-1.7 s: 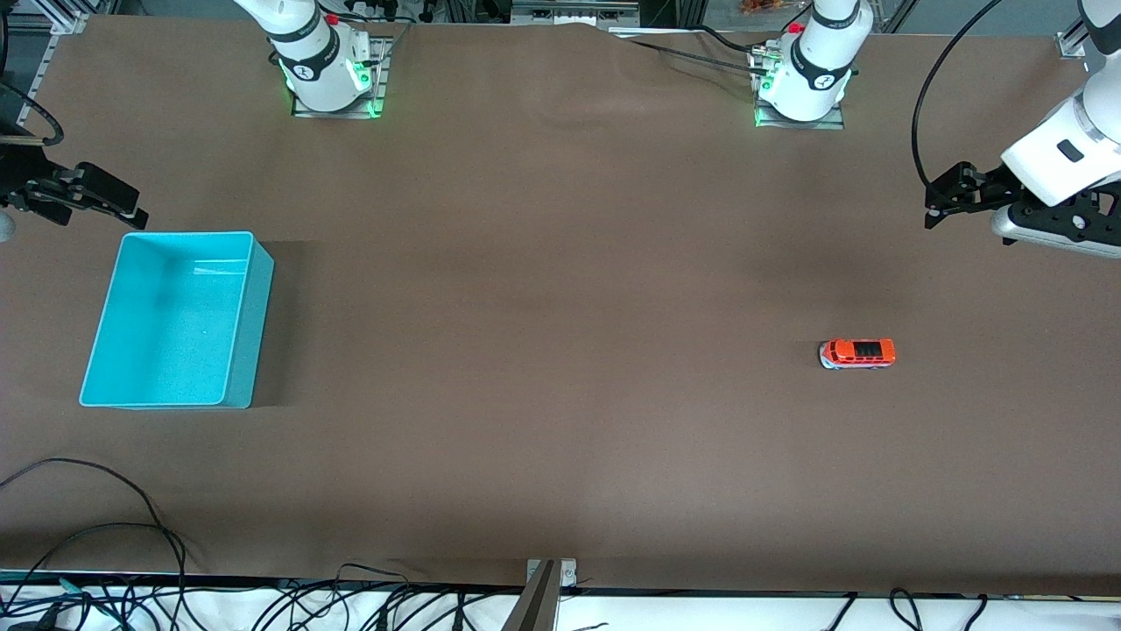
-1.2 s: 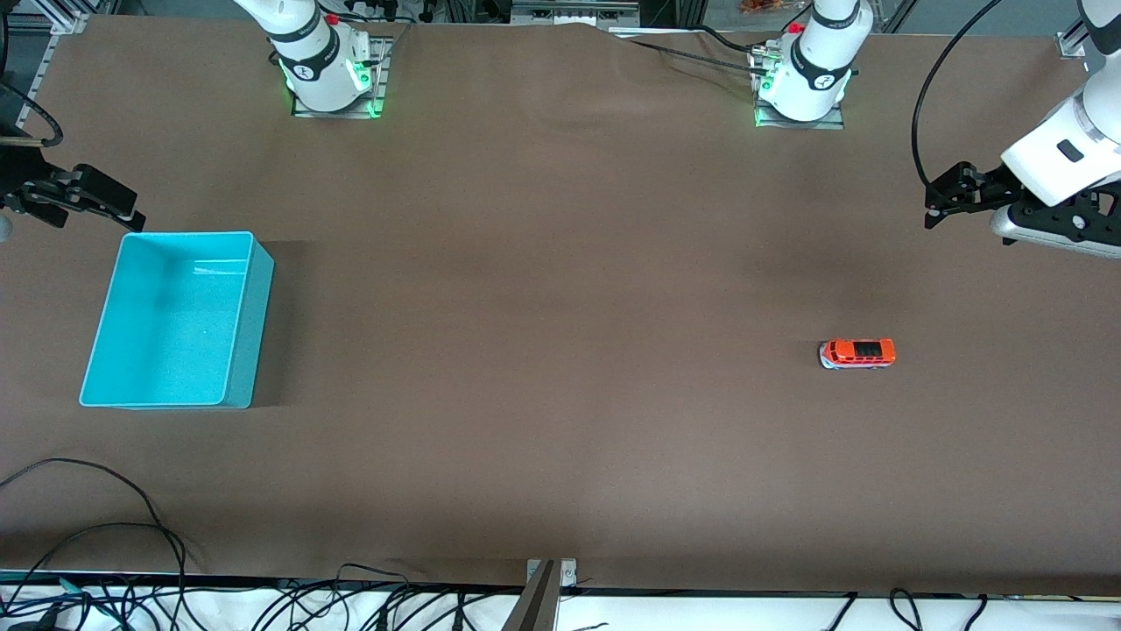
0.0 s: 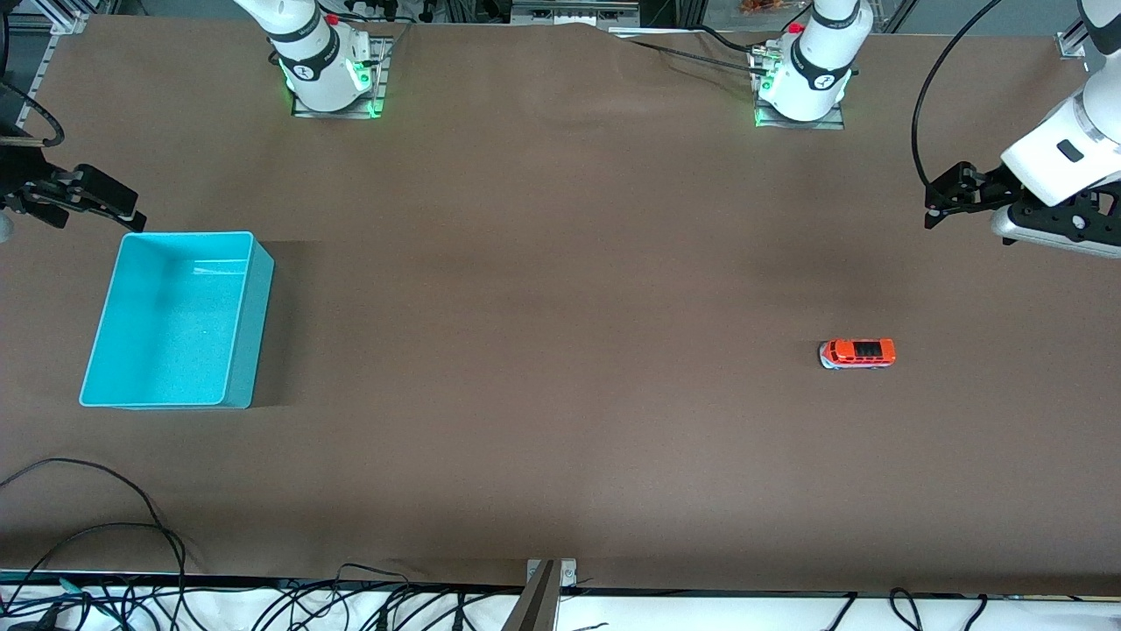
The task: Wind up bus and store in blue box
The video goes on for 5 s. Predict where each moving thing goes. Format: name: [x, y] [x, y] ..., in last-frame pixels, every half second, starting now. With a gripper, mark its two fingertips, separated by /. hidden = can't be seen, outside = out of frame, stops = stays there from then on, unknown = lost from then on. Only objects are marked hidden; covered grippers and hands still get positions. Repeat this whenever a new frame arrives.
robot's left gripper: [931, 221]/[1002, 236] [931, 221]/[1002, 236] [931, 221]/[1002, 236] [931, 221]/[1002, 236] [931, 221]/[1002, 236] [931, 221]/[1002, 236] [924, 204]/[997, 222] [906, 205]/[976, 224] [902, 217]/[965, 248] [912, 248]/[958, 294] [907, 303]/[934, 354]

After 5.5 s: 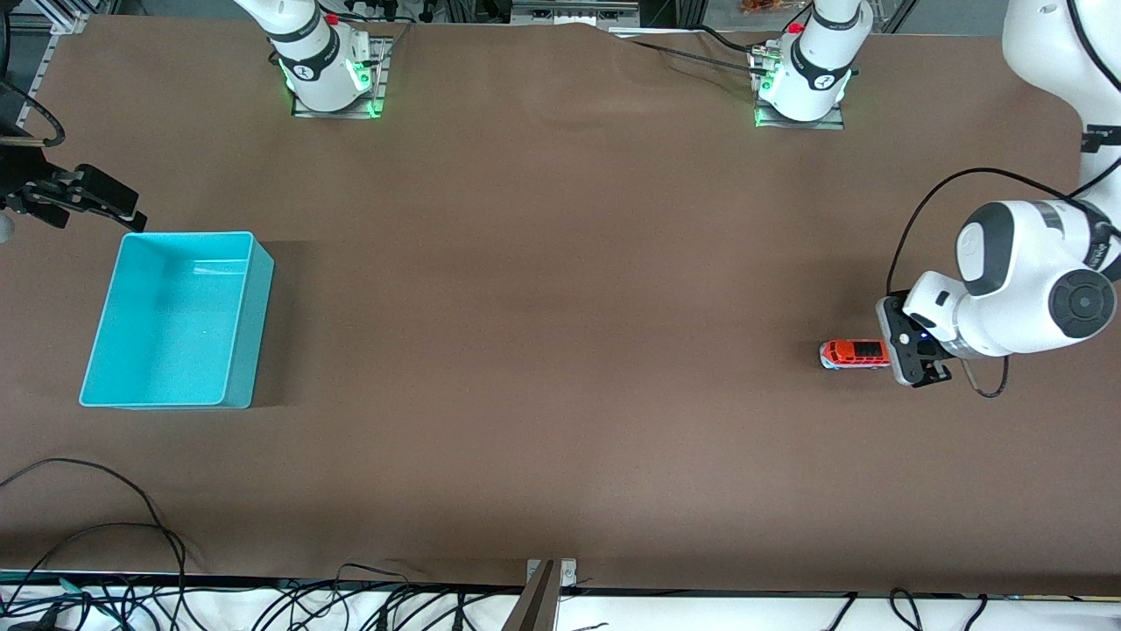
orange toy bus: [857, 354] [857, 354] [857, 354] [857, 354] [857, 352] [876, 351] [915, 346] [942, 343] [965, 340] [974, 339] [974, 338]
robot's left gripper: [884, 317]/[898, 367] [862, 326]/[870, 372] [851, 326]/[856, 371] [853, 337]/[855, 364] [853, 339]/[855, 363] [868, 338]/[870, 362] [912, 335]/[915, 358] [949, 331]/[953, 355] [967, 328]/[972, 352] stops

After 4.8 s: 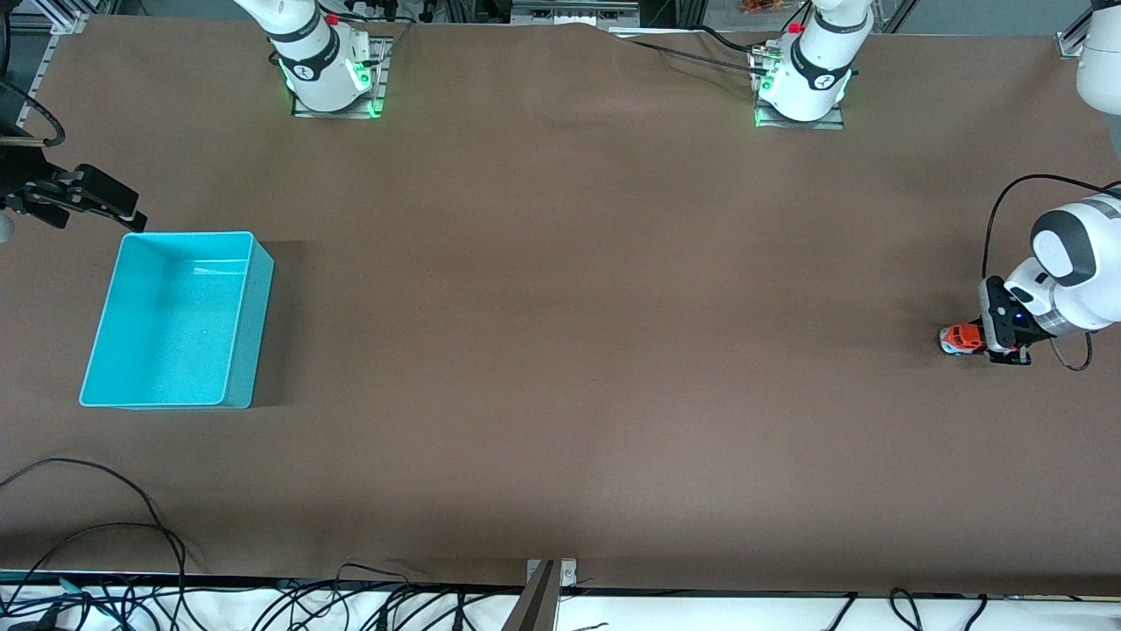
orange toy bus: [976, 338] [972, 338] [921, 337] [778, 331] [557, 326] [294, 317] [306, 317] stops
robot's left gripper: [974, 327]/[979, 351] [967, 312]/[973, 355] [997, 305]/[1004, 353] [990, 317]/[1000, 370] [929, 320]/[941, 375] [920, 292]/[942, 349] [917, 279]/[943, 336] [906, 260]/[938, 316] [908, 250]/[967, 294] [917, 216]/[988, 239] [934, 212]/[1002, 232]
robot's right gripper: [68, 221]/[139, 225] [68, 221]/[139, 225] [68, 221]/[139, 225] [68, 221]/[139, 225] [68, 221]/[139, 225] [68, 221]/[139, 225] [68, 221]/[139, 225] [68, 221]/[139, 225] [71, 220]/[141, 223] [99, 239]/[165, 242] [101, 239]/[167, 243]

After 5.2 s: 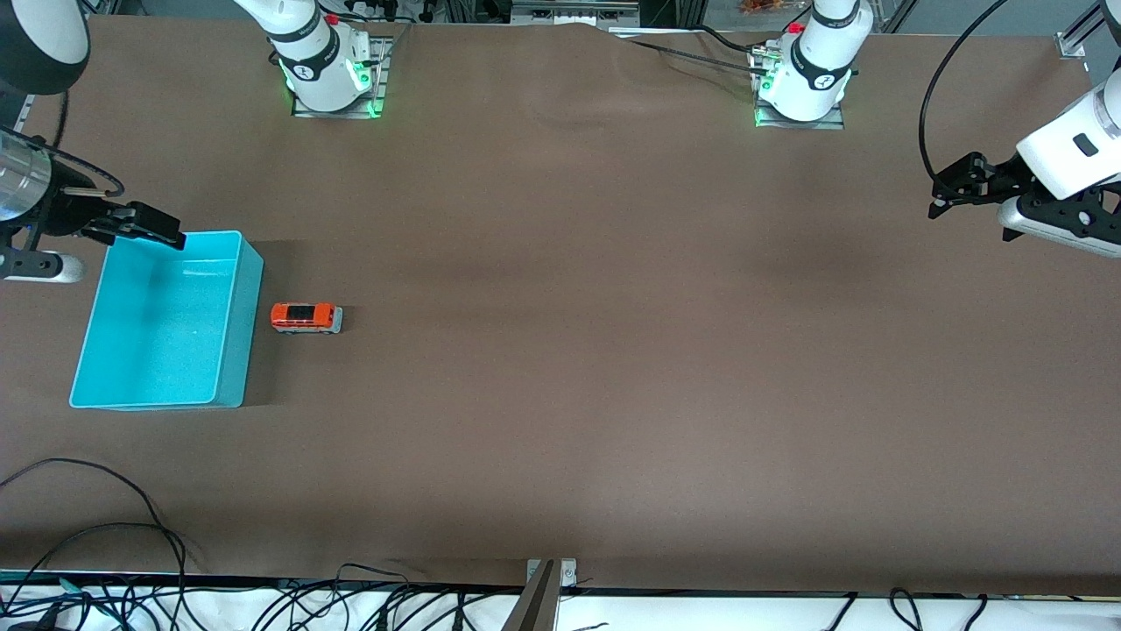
robot's left gripper: [935, 212]/[1002, 232] [936, 207]/[1004, 226] [947, 202]/[1017, 216] [963, 198]/[1042, 210] [962, 191]/[1037, 204] [961, 185]/[1035, 198] stops
robot's right gripper: [116, 238]/[179, 242] [146, 253]/[205, 256] [186, 269]/[240, 273] [235, 279]/[284, 284] [258, 286]/[299, 304] [274, 285]/[304, 315] [284, 296]/[301, 333] [293, 295]/[301, 335] [298, 298]/[306, 338] [299, 303]/[307, 342] [302, 317]/[307, 339]

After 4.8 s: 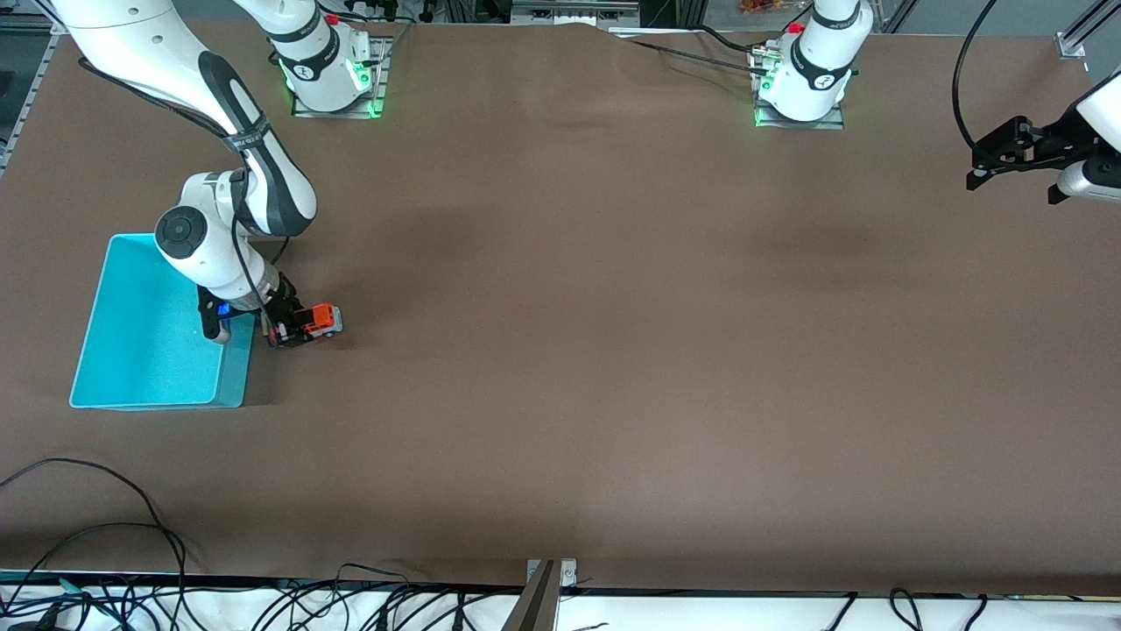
orange toy bus: [305, 324] [273, 307] [242, 289] [210, 272] [137, 251] [142, 264] [152, 279] [159, 291] [165, 300] stops
robot's right gripper: [302, 316]/[307, 339] [298, 317]/[304, 340] [271, 299]/[283, 320] [201, 267]/[223, 282] [126, 249]/[153, 256] [134, 265]/[163, 267] [141, 282]/[170, 284] [155, 299]/[183, 300] [149, 301]/[187, 303] [124, 284]/[174, 288] [92, 238]/[147, 242]

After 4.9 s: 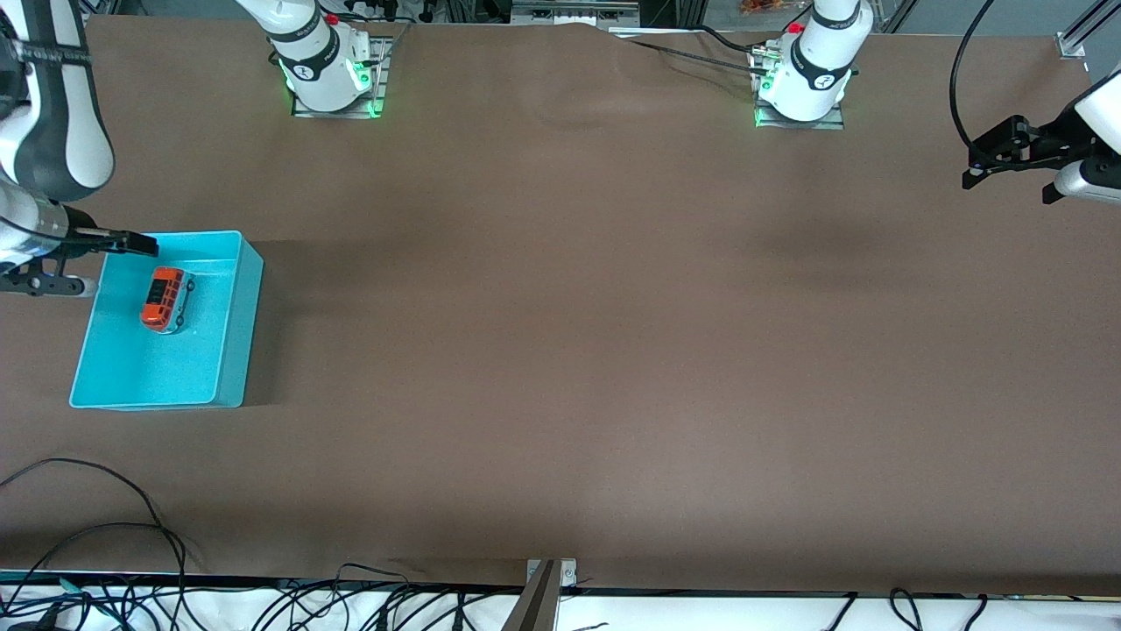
robot's right gripper: [100, 246]/[154, 250] [69, 221]/[125, 227] [62, 215]/[115, 221] [57, 215]/[113, 218] [105, 213]/[164, 215] [159, 212]/[221, 215] [142, 222]/[207, 225] [116, 230]/[182, 230] [116, 229]/[181, 229] [105, 220]/[172, 219] [84, 219]/[154, 218]

